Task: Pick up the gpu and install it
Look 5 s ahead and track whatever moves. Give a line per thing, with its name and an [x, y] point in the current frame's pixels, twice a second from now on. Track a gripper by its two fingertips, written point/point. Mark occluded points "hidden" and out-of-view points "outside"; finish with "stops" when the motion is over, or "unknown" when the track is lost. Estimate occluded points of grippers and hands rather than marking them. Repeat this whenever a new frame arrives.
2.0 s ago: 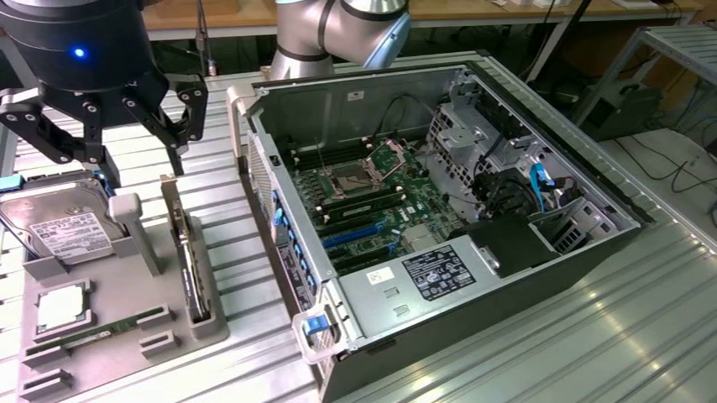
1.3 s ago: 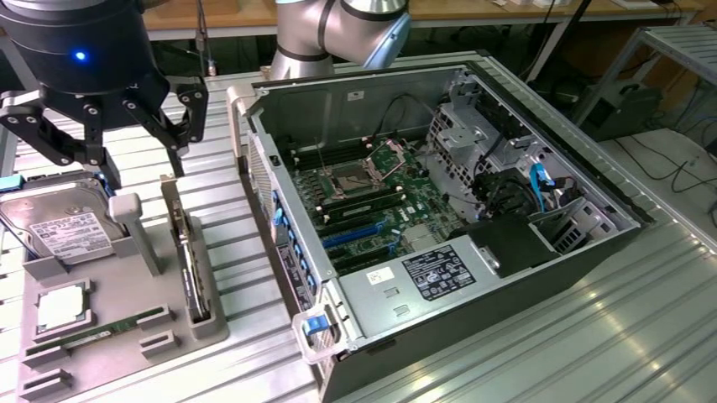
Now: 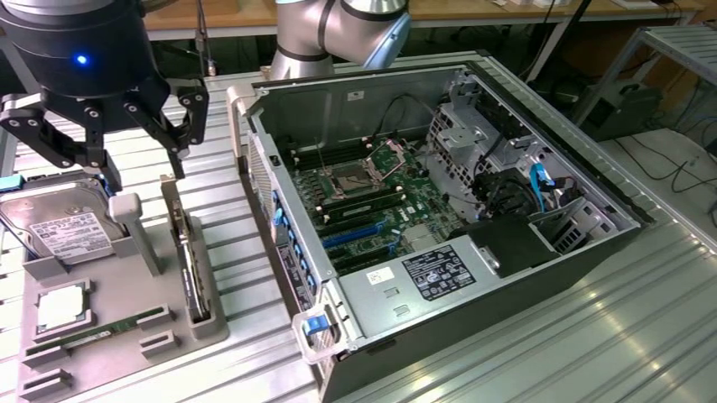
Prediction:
gripper: [177, 174]/[122, 186] [178, 176]/[122, 188] [178, 177]/[123, 189] [178, 178]/[123, 190] [178, 179]/[123, 191] [179, 183]/[124, 195] [180, 185]/[125, 197] [180, 187]/[125, 199] [181, 188]/[126, 200] stops

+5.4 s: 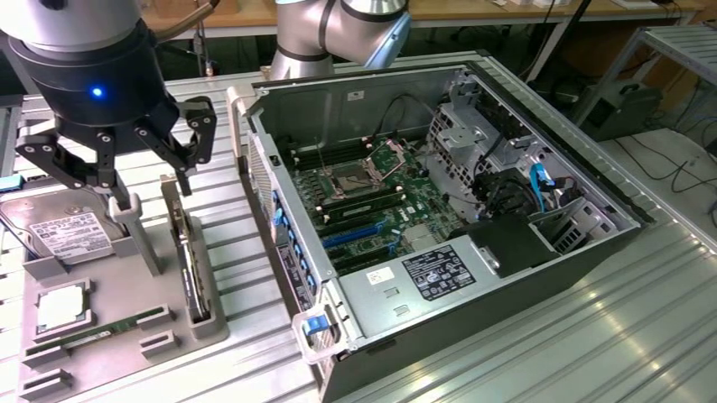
gripper: [184, 191]/[130, 203] [184, 192]/[130, 204] [185, 192]/[131, 205] [186, 195]/[133, 207] [188, 201]/[135, 214] [192, 215]/[140, 229] [194, 223]/[142, 238] [195, 225]/[143, 240] [195, 227]/[143, 243] [196, 230]/[144, 246] [197, 233]/[145, 249]

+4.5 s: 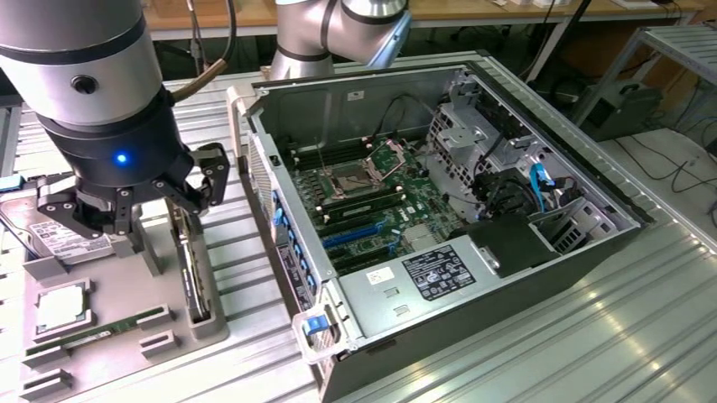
gripper: [196, 230]/[144, 246] [197, 233]/[145, 249] [197, 235]/[145, 251] [198, 239]/[147, 256] [200, 242]/[150, 258] [201, 247]/[152, 263] [203, 249]/[154, 265] [202, 244]/[154, 260] [206, 248]/[159, 264] [209, 253]/[164, 268] [209, 253]/[165, 268]

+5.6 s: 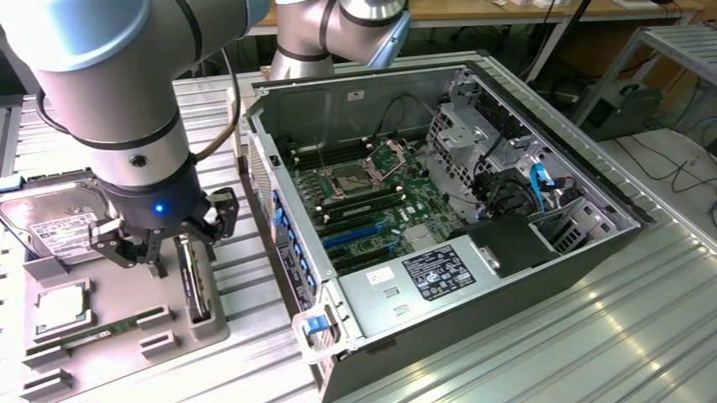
gripper: [210, 257]/[167, 272] [211, 260]/[169, 273] [211, 263]/[170, 276] [212, 265]/[171, 278] [210, 266]/[173, 277] [205, 268]/[179, 276] [203, 269]/[181, 276] [200, 270]/[185, 275] [200, 270]/[185, 275] [199, 267]/[183, 272] [198, 264]/[182, 269]

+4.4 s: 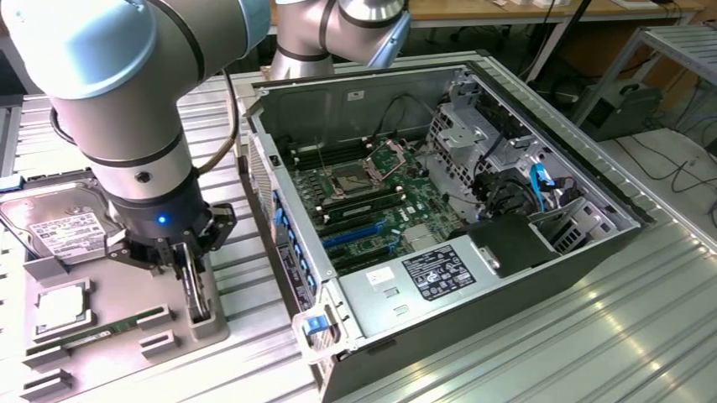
graphics card: [188, 260] [187, 256] [186, 254] [185, 252] [184, 250] [183, 248] [182, 246] [181, 244] [180, 240] [178, 236] [177, 232]
gripper: [199, 268]/[184, 273] [198, 265]/[182, 270] [197, 262]/[181, 267] [197, 261]/[181, 266] [196, 260]/[180, 265] [196, 259]/[180, 263] [195, 256]/[179, 261] [193, 252]/[177, 256] [192, 247]/[175, 251] [191, 242]/[174, 247] [189, 238]/[172, 243]

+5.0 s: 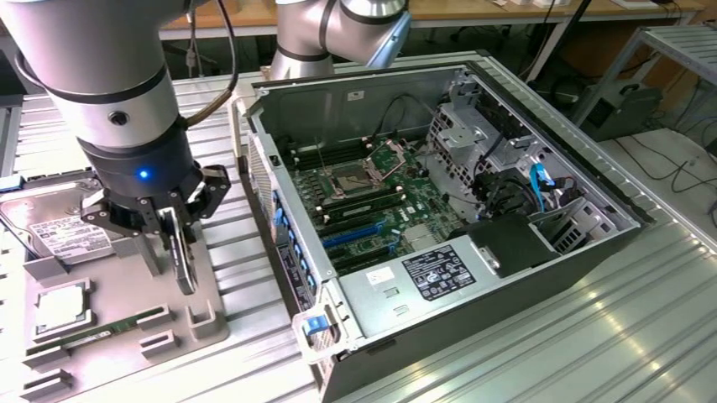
graphics card: [177, 232] [175, 226] [173, 221] [171, 216] [169, 210] [167, 204] [165, 198] [162, 191] [159, 182] [155, 173] [152, 165]
gripper: [189, 238]/[172, 243] [187, 232]/[170, 237] [186, 227]/[168, 232] [184, 223]/[166, 227] [182, 216]/[163, 221] [180, 211]/[161, 216] [178, 204]/[159, 209] [175, 197]/[156, 202] [173, 190]/[153, 195] [170, 182]/[149, 187] [168, 174]/[146, 179]

